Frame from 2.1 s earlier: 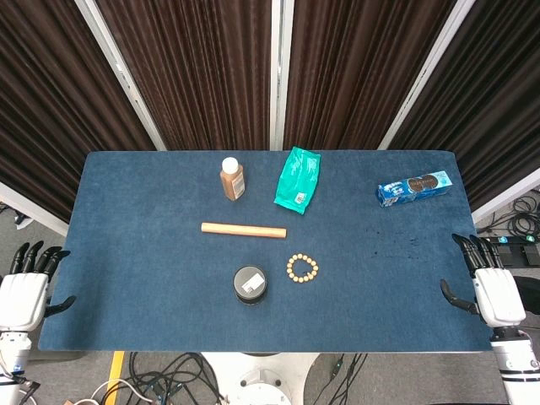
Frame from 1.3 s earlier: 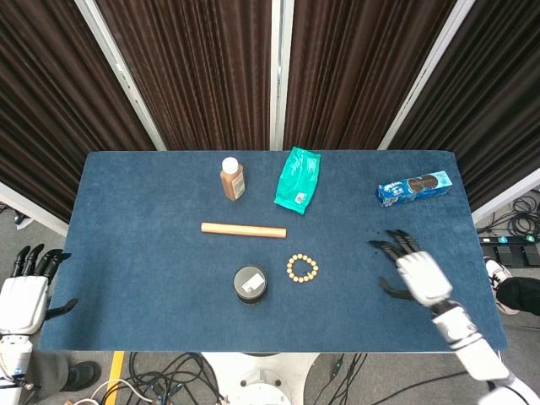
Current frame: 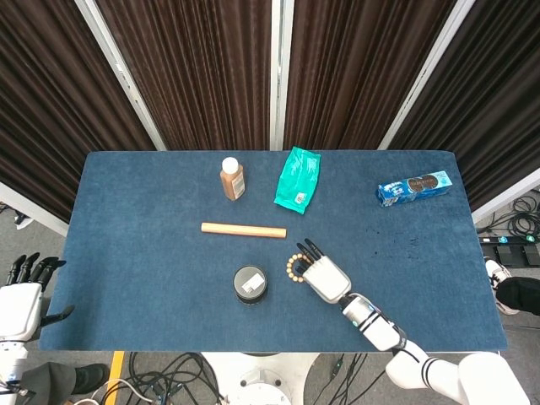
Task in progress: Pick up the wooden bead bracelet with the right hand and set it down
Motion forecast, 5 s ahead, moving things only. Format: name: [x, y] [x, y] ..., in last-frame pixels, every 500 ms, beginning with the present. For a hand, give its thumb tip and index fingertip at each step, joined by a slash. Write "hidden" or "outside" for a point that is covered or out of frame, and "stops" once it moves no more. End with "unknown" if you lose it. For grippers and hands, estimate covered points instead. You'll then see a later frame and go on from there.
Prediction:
wooden bead bracelet: [301, 267] [307, 263] [324, 258] [336, 258] [331, 259] [328, 259] [329, 258] [329, 256] [329, 252] [329, 248] [325, 247]
left robot hand: [74, 306]/[66, 262] [74, 306]/[66, 261] [78, 304]/[72, 259] [82, 303]/[76, 258] stops
right robot hand: [297, 269]/[300, 259] [308, 266]/[308, 256] [330, 258]/[325, 255] [344, 249]/[332, 256] [352, 243]/[328, 255] [347, 243]/[326, 256] [337, 246]/[325, 256] [332, 247]/[324, 255] [334, 244]/[325, 250] [335, 240]/[324, 244] [333, 238]/[321, 243]

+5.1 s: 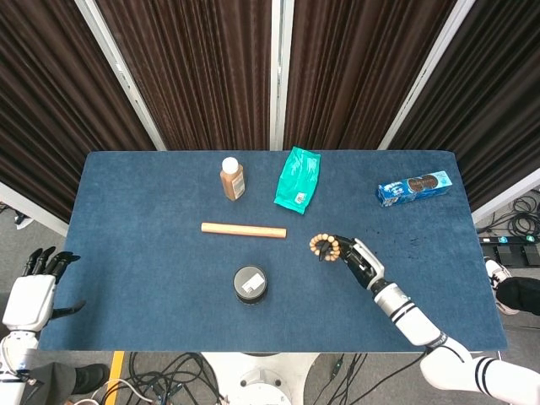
right robot hand: [332, 237]/[321, 243] [331, 237]/[318, 242] [332, 239]/[321, 246] [332, 241]/[324, 249] [330, 241]/[320, 246] [330, 240]/[318, 245] [332, 241]/[319, 244] [333, 242]/[318, 243] [338, 243]/[317, 243] [353, 242]/[319, 242] [338, 261]/[337, 242]

